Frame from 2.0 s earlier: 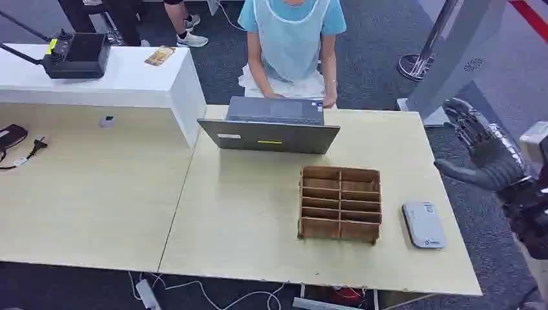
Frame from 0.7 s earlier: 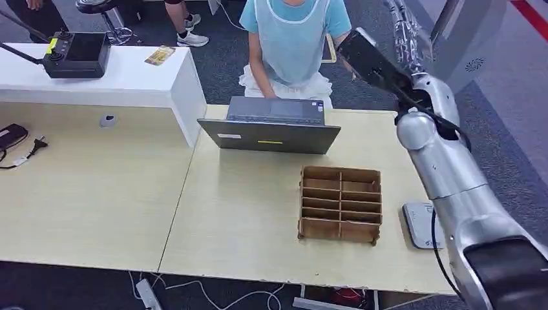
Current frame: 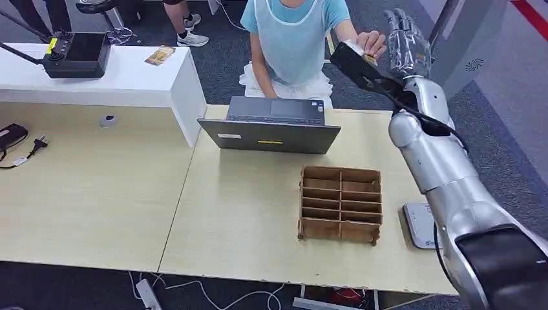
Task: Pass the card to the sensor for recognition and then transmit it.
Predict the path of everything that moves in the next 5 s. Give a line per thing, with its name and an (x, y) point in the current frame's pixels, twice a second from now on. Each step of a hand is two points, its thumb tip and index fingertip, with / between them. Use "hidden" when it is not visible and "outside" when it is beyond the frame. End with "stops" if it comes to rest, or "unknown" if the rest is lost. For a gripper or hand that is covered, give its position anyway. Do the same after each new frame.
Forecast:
gold printed card: (368, 57) (371, 57) (375, 53) (379, 48) (403, 43) (438, 63) (474, 89) (485, 144) (467, 174) (456, 180) (456, 191)
five-fingered robot hand: (361, 62)/(385, 11) (370, 62)/(377, 27) (377, 59)/(374, 45) (383, 49)/(386, 38) (411, 36)/(421, 29) (448, 54)/(458, 50) (484, 82)/(492, 78) (494, 138)/(503, 134) (475, 167)/(485, 164) (464, 174)/(473, 171) (464, 185)/(473, 182)
human hand on the right: (360, 51)/(367, 53) (360, 51)/(367, 54) (361, 53)/(368, 53) outside outside (330, 106)/(332, 112) (332, 119)/(337, 125) stops

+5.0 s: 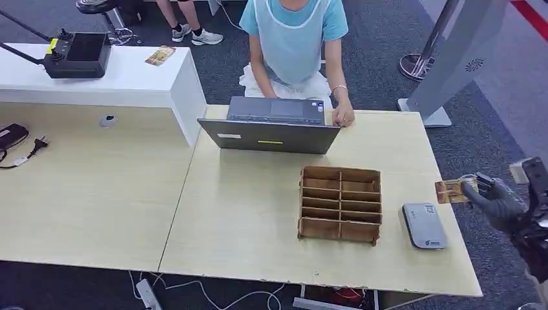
gold printed card: (456, 191) (453, 204) (448, 211) (444, 217) (442, 219) (442, 221) (440, 224) (438, 225) (438, 224) (438, 217) (440, 187)
five-fingered robot hand: (464, 185)/(473, 182) (461, 198)/(469, 195) (456, 205)/(464, 202) (450, 212)/(459, 209) (448, 214)/(457, 211) (448, 215)/(456, 212) (446, 218)/(455, 214) (443, 219)/(453, 216) (443, 218)/(452, 214) (443, 211)/(453, 207) (446, 180)/(455, 176)

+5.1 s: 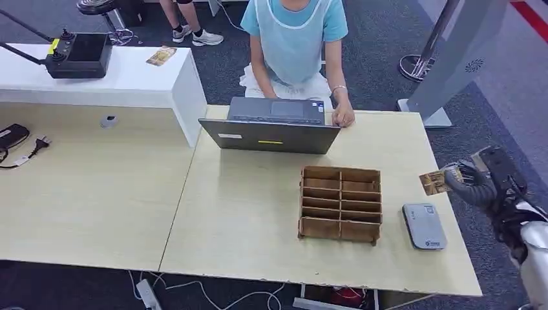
gold printed card: (441, 181) (443, 130) (436, 76) (408, 48) (382, 47) (372, 55) (373, 65) (375, 70) (372, 72) (371, 73) (368, 67)
five-fingered robot hand: (447, 174)/(456, 170) (449, 124)/(456, 118) (440, 76)/(440, 65) (412, 54)/(405, 38) (387, 53)/(381, 36) (377, 61)/(370, 45) (377, 71)/(371, 56) (379, 75)/(373, 60) (376, 77)/(370, 63) (374, 80)/(369, 56) (367, 79)/(374, 35)
human hand on the right: (333, 119)/(337, 125) (333, 119)/(337, 125) (333, 119)/(337, 125) (333, 119)/(337, 125) (333, 119)/(337, 125) (333, 119)/(337, 125) (350, 106)/(351, 117) (373, 85)/(372, 101) (370, 80)/(372, 91) (369, 78)/(372, 88) (364, 73)/(369, 83)

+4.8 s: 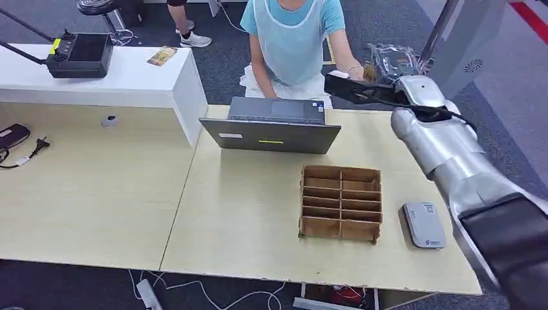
gold printed card: (371, 73) (363, 72) (356, 115) (361, 118) (352, 123) (353, 124) (351, 125) (350, 126) stops
five-fingered robot hand: (373, 82)/(369, 51) (361, 73)/(380, 17) (364, 72)/(385, 19) (380, 106)/(403, 60) (394, 155)/(423, 92) (403, 192)/(442, 130) (398, 212)/(440, 152) (393, 232)/(438, 174) (387, 240)/(434, 182) (380, 239)/(429, 181) (372, 241)/(417, 185)
human hand on the right: (368, 78)/(372, 87) (360, 77)/(366, 87) (357, 113)/(360, 124) (355, 117)/(360, 126) (354, 119)/(352, 128) (355, 122)/(361, 128) (351, 122)/(357, 129) (347, 122)/(352, 130) (346, 122)/(349, 131) stops

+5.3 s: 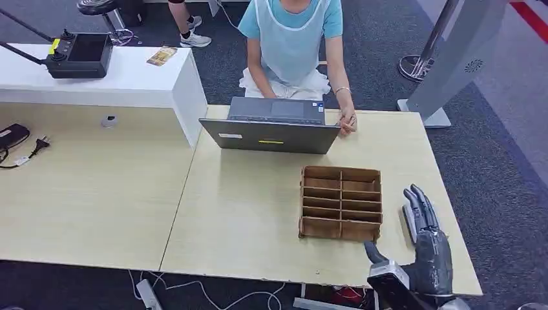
five-fingered robot hand: (367, 243)/(406, 190) (367, 241)/(397, 189) (366, 239)/(389, 189) (364, 239)/(383, 189) (363, 240)/(382, 189) (361, 242)/(376, 191) (356, 244)/(370, 196) (356, 238)/(364, 204) (357, 231)/(359, 212) (358, 226)/(355, 217) (357, 221)/(356, 211)

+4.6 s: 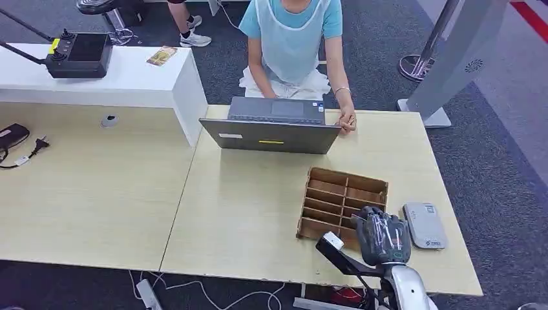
gold printed card: (359, 223) (355, 219) (344, 217) (339, 211) (334, 201) (335, 175) (337, 147) (336, 116) (325, 77) (322, 59) (329, 63)
five-fingered robot hand: (358, 226)/(355, 217) (356, 220)/(356, 210) (352, 214)/(353, 205) (352, 209)/(352, 200) (352, 199)/(351, 191) (353, 173)/(352, 165) (355, 146)/(352, 138) (352, 113)/(350, 103) (337, 68)/(334, 59) (335, 49)/(331, 37) (340, 56)/(337, 42)

